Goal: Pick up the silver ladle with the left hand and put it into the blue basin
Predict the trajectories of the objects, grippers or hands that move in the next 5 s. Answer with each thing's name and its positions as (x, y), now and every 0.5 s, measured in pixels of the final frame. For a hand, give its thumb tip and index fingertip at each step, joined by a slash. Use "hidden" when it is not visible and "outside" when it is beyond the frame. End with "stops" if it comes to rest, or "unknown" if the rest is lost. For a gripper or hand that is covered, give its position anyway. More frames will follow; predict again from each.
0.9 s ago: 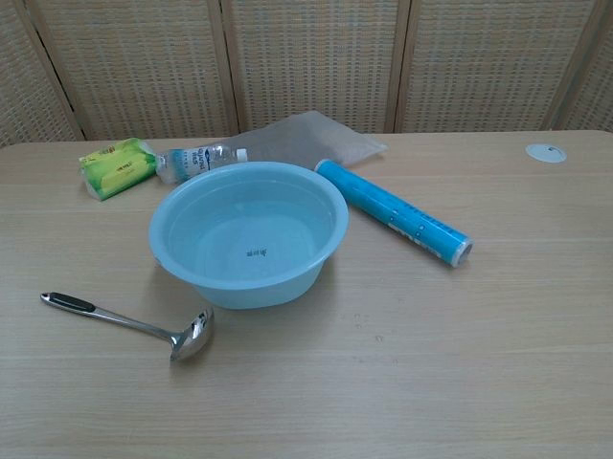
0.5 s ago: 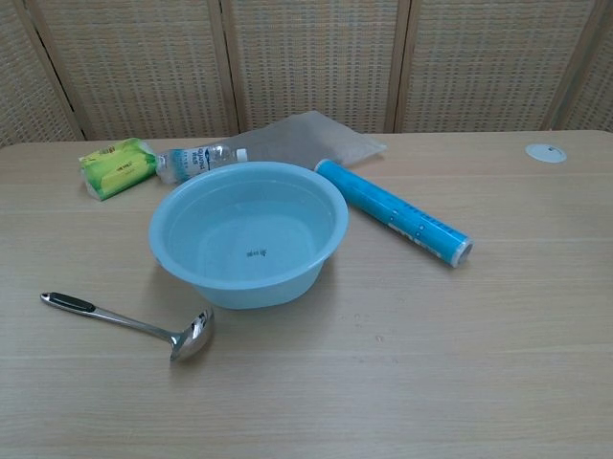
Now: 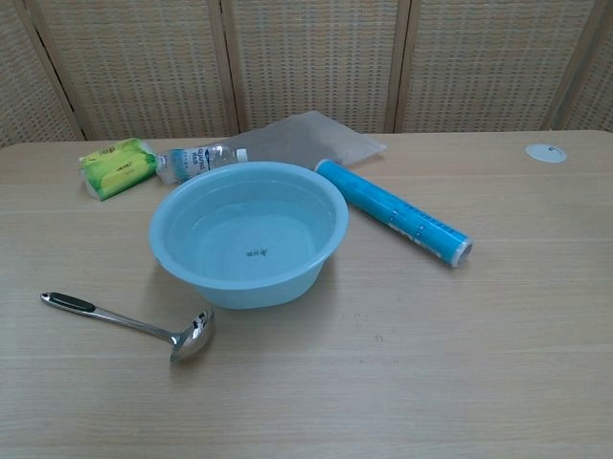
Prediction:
silver ladle with black grip: (135, 324) (135, 324) (135, 324) (135, 324) (135, 324) (135, 324) (135, 325) (125, 313) (106, 302) (139, 230) (203, 211)
left robot hand: outside (0, 295)/(40, 263) (34, 304)/(63, 278) (56, 308)/(75, 289) (69, 313)/(84, 295) (79, 317)/(93, 301) (84, 316)/(94, 304) (57, 291)/(67, 276) (30, 269)/(44, 255) (63, 197)/(76, 185) (134, 176)/(144, 166)

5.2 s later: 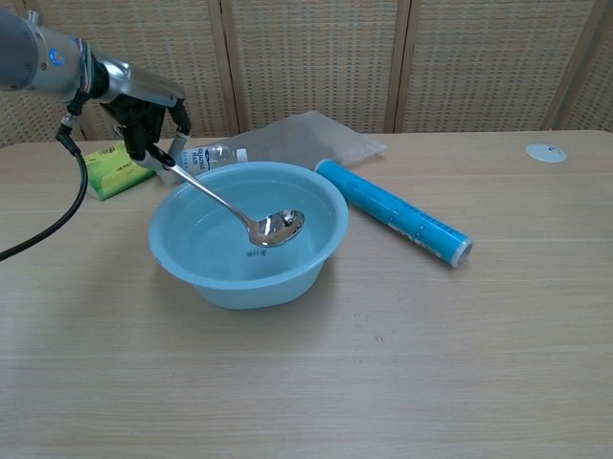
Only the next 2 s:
silver ladle with black grip: (228, 204) (231, 223) (236, 229) (243, 216) (240, 184)
left robot hand: (162, 167)/(171, 159) (179, 182)/(189, 173) (187, 192)/(196, 184) (193, 180)/(203, 172) (186, 148)/(197, 139)

